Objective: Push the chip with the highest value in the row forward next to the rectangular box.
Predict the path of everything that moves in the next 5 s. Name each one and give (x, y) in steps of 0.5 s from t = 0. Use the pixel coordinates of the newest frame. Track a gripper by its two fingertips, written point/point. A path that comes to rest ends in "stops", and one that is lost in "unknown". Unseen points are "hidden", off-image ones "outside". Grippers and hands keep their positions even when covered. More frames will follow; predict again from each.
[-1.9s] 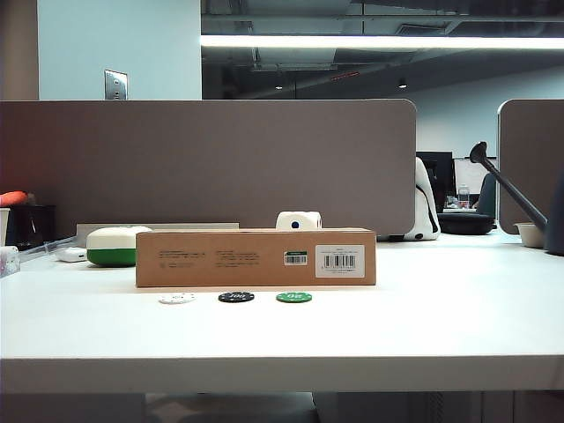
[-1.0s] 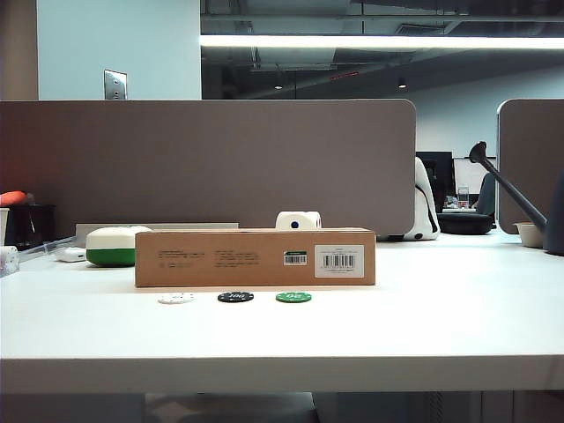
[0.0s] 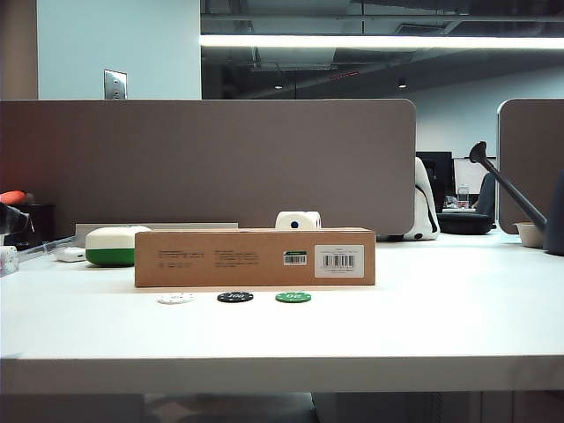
robot's right gripper: outside outside (255, 215)/(255, 215) (226, 295)/(226, 295) (240, 300)/(240, 300) (234, 299)/(234, 299) (237, 299)/(237, 299) (231, 299)/(231, 299) (227, 297)/(227, 297) (239, 292)/(239, 292) (238, 292)/(238, 292)

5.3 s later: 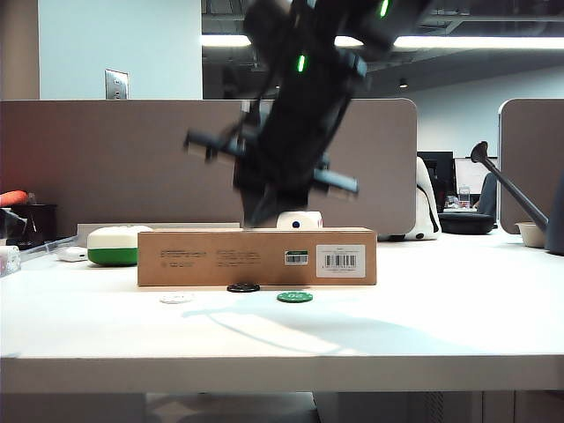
robot's left gripper: (22, 227)/(22, 227) (22, 222)/(22, 222) outside outside outside stops
robot's right gripper: (247, 242)/(247, 242) (290, 186)/(290, 186) (435, 26)/(435, 26) outside outside outside outside outside outside outside outside

